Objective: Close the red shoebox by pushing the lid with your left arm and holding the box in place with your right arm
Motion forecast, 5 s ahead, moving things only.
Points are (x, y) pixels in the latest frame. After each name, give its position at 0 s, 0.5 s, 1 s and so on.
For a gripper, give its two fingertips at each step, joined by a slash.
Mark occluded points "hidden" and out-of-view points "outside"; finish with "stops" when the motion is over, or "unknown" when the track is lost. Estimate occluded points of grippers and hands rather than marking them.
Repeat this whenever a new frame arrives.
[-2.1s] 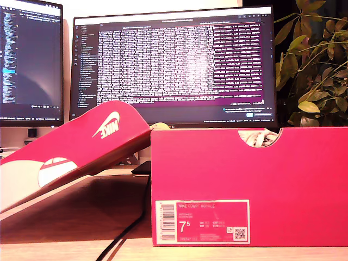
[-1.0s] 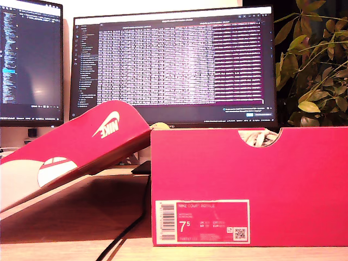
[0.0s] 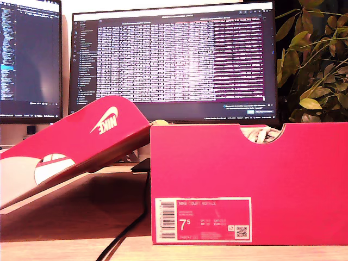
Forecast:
red shoebox: (250, 184) (250, 184) (250, 184) (250, 184) (250, 183) (249, 177) (249, 174) (245, 181) stops
red shoebox lid: (72, 149) (72, 149) (72, 149) (72, 149) (73, 146) (76, 129) (79, 97) (97, 61) (140, 51) (162, 48) (179, 55)
right gripper: outside outside outside outside (322, 167)/(326, 167) (316, 170)/(321, 170) (316, 170)/(321, 170) (315, 168)/(319, 168) (310, 161)/(314, 161) (299, 123)/(304, 123) (276, 60)/(280, 61)

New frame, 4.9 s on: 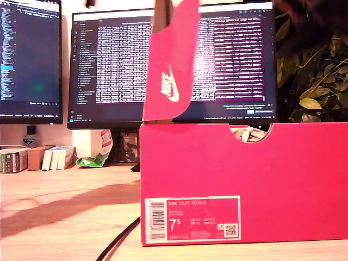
red shoebox lid: (173, 48) (202, 84) (230, 121) (247, 143) stops
left gripper: outside outside outside (121, 52)/(119, 55) (93, 43)/(91, 46) (71, 42)/(69, 45) outside outside outside outside outside
right gripper: (277, 56)/(282, 57) (269, 74)/(273, 75) (260, 92)/(264, 93) (254, 100)/(258, 101) (252, 91)/(256, 92) (258, 59)/(263, 60) outside outside outside outside outside

